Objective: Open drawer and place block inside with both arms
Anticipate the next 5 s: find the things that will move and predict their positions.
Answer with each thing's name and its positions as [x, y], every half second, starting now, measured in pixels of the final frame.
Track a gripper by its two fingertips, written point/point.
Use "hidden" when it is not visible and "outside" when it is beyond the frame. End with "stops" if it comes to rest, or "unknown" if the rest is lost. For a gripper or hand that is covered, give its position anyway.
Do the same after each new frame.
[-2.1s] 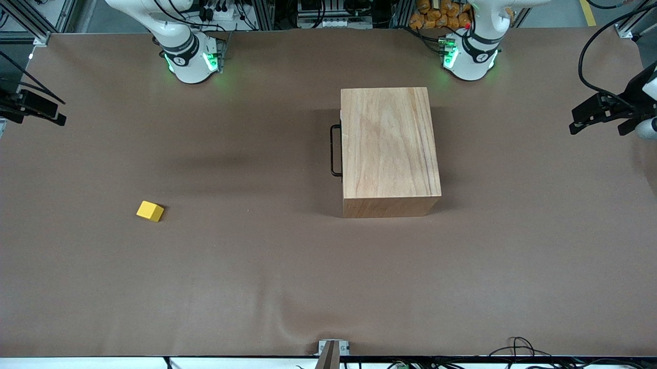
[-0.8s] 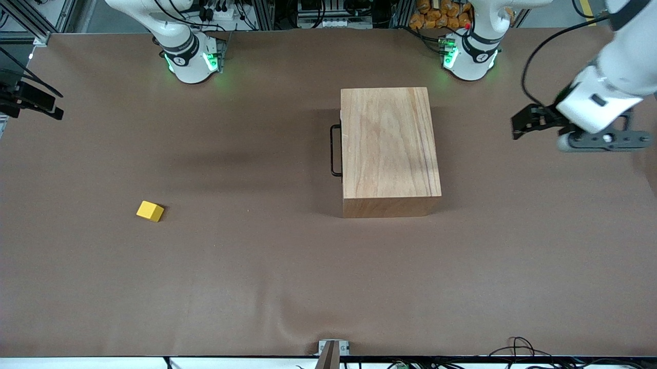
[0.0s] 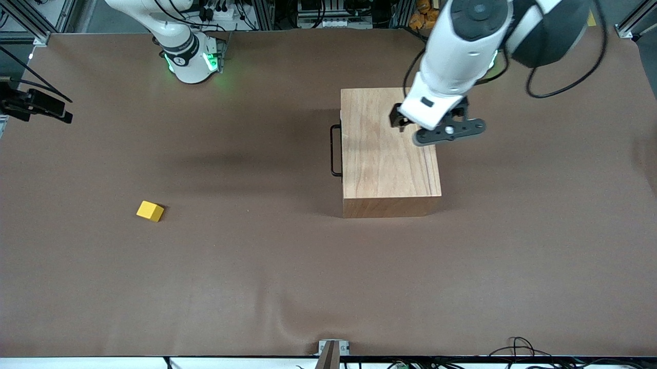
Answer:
wooden drawer with black handle: [377, 150] [377, 150] [377, 150] [377, 150] [377, 150] [377, 150] [377, 150] [373, 150] [365, 150] [360, 150] [354, 150]
robot's left gripper: [400, 128]/[438, 121] [344, 128]/[377, 118] [316, 134]/[347, 126] [303, 144]/[333, 138] [303, 148]/[332, 143] [303, 150]/[331, 148] [304, 153]/[332, 152] [302, 154]/[330, 153] [291, 155]/[319, 155] [285, 153]/[313, 154] [280, 151]/[309, 151]
robot's right gripper: [31, 118]/[70, 119] [29, 119]/[68, 121] [29, 116]/[68, 118] [23, 108]/[61, 110] [16, 106]/[54, 109] [21, 108]/[59, 110] [24, 110]/[62, 111] [30, 116]/[67, 117] [35, 125]/[72, 126] [41, 144]/[78, 145] [48, 157]/[84, 158]

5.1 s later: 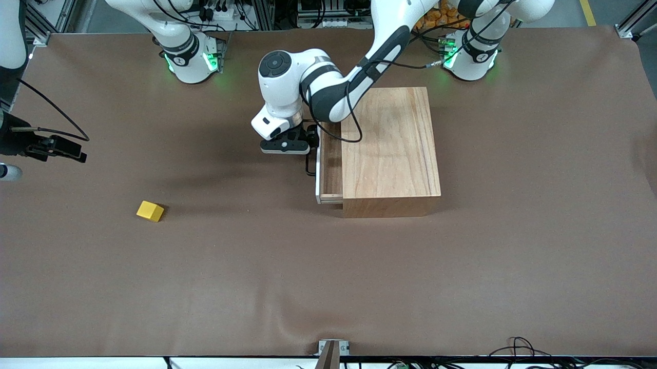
wooden drawer with black handle: [353, 150] [346, 150] [339, 150] [332, 150] stops
robot's left gripper: [279, 150]/[307, 150] [271, 146]/[300, 147] [265, 145]/[294, 147] [257, 144]/[286, 147] [253, 143]/[282, 146] [244, 135]/[274, 138] [250, 136]/[282, 138] [287, 140]/[322, 139] [342, 151]/[381, 150] [411, 157]/[453, 156] [481, 169]/[525, 169]
robot's right gripper: [48, 158]/[83, 159] [48, 159]/[83, 160] [50, 164]/[85, 165] [58, 178]/[93, 178] [73, 194]/[105, 195] [90, 209]/[118, 217] [112, 211]/[137, 222] [123, 216]/[148, 224] [133, 210]/[157, 218] [143, 207]/[158, 213] [137, 210]/[152, 212]

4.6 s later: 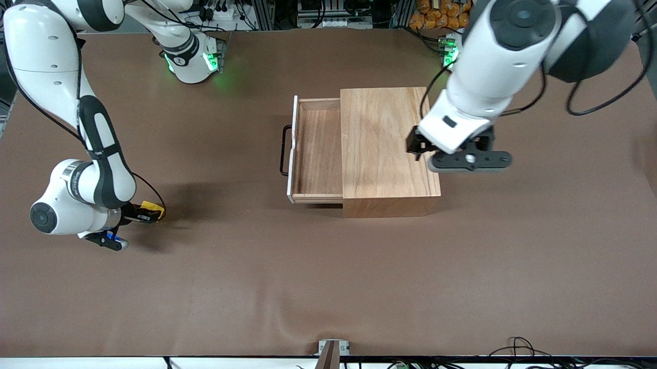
yellow block: [151, 211] [140, 205] [144, 196] [207, 175] [265, 158] [302, 154] [313, 158] stops
robot's left gripper: [418, 157]/[460, 157] [489, 171]/[533, 171] [537, 159]/[581, 159] [545, 133]/[588, 131] [543, 127]/[585, 126] [546, 132]/[588, 131] [544, 135]/[586, 133] [553, 134]/[599, 136] [566, 140]/[611, 141] stops
robot's right gripper: [144, 208]/[158, 213] [135, 210]/[149, 211] [126, 196]/[142, 191] [188, 177]/[206, 168] [258, 152]/[276, 146] [293, 147]/[311, 143] [303, 151]/[323, 148] [296, 155]/[326, 150] [244, 162]/[277, 160] [151, 175]/[184, 173] [75, 151]/[113, 149]

